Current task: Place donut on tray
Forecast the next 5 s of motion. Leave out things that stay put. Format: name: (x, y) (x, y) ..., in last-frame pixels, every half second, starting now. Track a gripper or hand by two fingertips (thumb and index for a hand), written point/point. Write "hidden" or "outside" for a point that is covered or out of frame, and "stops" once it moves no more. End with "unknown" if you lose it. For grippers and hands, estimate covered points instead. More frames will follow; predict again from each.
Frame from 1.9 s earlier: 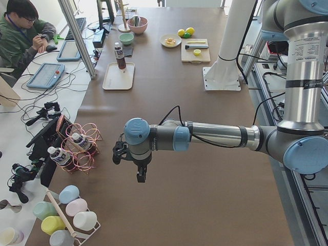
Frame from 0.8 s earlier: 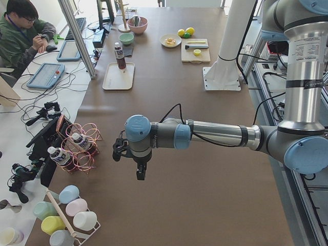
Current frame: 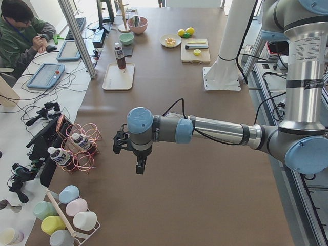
green-handled reacher tool: (66, 27) (66, 27) (65, 26) (61, 22) (56, 20) (51, 18) (46, 17) (46, 17) (46, 18) (47, 19) (48, 20)
human hand on the left: (41, 38)/(43, 41) (37, 47)/(38, 50) (34, 56)/(33, 58) (32, 58)/(31, 61) (31, 60)/(30, 62) stops
human hand on the right: (42, 44)/(39, 51) (49, 39)/(51, 42) (55, 33)/(61, 34) (50, 26)/(54, 27) (48, 24)/(52, 24) (47, 23)/(50, 22) (45, 21)/(48, 20) (46, 22)/(48, 21) (46, 24)/(49, 22) (47, 25)/(50, 23) (49, 26)/(51, 24)
robot's left gripper: (142, 171)/(145, 152) (139, 171)/(142, 152) (137, 171)/(142, 152) (130, 167)/(138, 149) (122, 158)/(131, 142) (121, 150)/(130, 135) (120, 148)/(129, 133) (120, 147)/(128, 131) stops
robot's right gripper: (159, 6)/(160, 2) (158, 5)/(158, 0) (159, 5)/(159, 1) (158, 5)/(158, 1) (156, 8)/(156, 5) (157, 21)/(158, 18) (159, 32)/(160, 28) (163, 35)/(164, 32) (169, 34)/(169, 33) stops

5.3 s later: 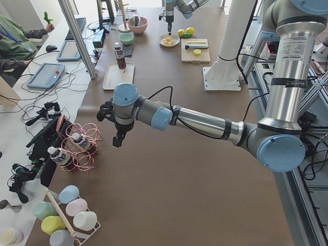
round cream plate: (169, 40) (160, 44) (153, 49) (154, 58) (156, 67) (156, 69) (155, 72) (155, 72) (155, 72) (152, 73) (148, 76)
golden twisted donut: (168, 41) (159, 45) (152, 50) (154, 60) (155, 69) hidden hidden hidden hidden hidden hidden
green-handled reacher tool: (49, 20) (48, 25) (47, 29) (44, 30) (41, 31) (38, 33) (34, 34) stops
human hand on the right: (49, 26)/(52, 25) (49, 31)/(51, 30) (48, 35)/(51, 34) (47, 35)/(49, 35) (45, 34)/(48, 35) (43, 37)/(46, 39) (40, 39)/(43, 42) stops
robot's left gripper: (119, 145)/(128, 130) (120, 140)/(127, 124) (123, 116)/(128, 101) (135, 102)/(137, 89) (145, 94)/(145, 81) (151, 89)/(151, 78) (154, 87)/(154, 78) (155, 85)/(155, 79) (155, 82)/(155, 81) (155, 83)/(155, 83) (151, 87)/(151, 87)
robot's right gripper: (168, 35)/(168, 34) (161, 36)/(161, 36) (154, 42)/(154, 42) (155, 53)/(156, 53) (158, 59)/(159, 59) (159, 62)/(159, 62) (158, 62)/(158, 62) (158, 63)/(158, 63) (158, 63)/(158, 62) (157, 62)/(159, 61) (155, 58)/(159, 54)

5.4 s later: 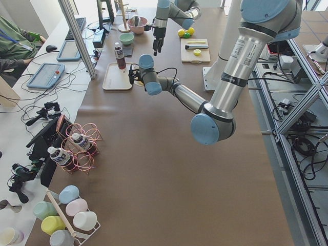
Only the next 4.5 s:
round cream plate: (145, 77) (130, 75) (115, 73) (114, 75) (115, 78) stops
human hand on the left: (31, 60)/(30, 63) (31, 60)/(30, 63) (31, 60)/(30, 63) (31, 60)/(30, 63) (31, 60)/(30, 63) (31, 60)/(30, 63) (31, 60)/(30, 63) (32, 57)/(31, 60) (33, 54)/(34, 56) (34, 50)/(37, 53)
human hand on the right: (42, 39)/(45, 42) (42, 39)/(45, 42) (42, 39)/(45, 42) (42, 39)/(45, 42) (42, 39)/(45, 42) (42, 39)/(46, 41) (42, 39)/(46, 41) (41, 41)/(44, 43) (39, 43)/(42, 45) (36, 45)/(40, 48)
robot's left gripper: (135, 87)/(135, 87) (120, 85)/(119, 85) (122, 80)/(122, 80) (119, 80)/(118, 79) (127, 91)/(123, 80) (129, 125)/(130, 112) (127, 161)/(131, 145) (127, 175)/(131, 156) (128, 187)/(132, 168) (134, 193)/(138, 173)
robot's right gripper: (153, 52)/(156, 49) (150, 45)/(152, 41) (149, 37)/(149, 33) (149, 32)/(148, 28) (145, 27)/(145, 22) (146, 13)/(145, 8) (153, 4)/outside (157, 2)/outside stops

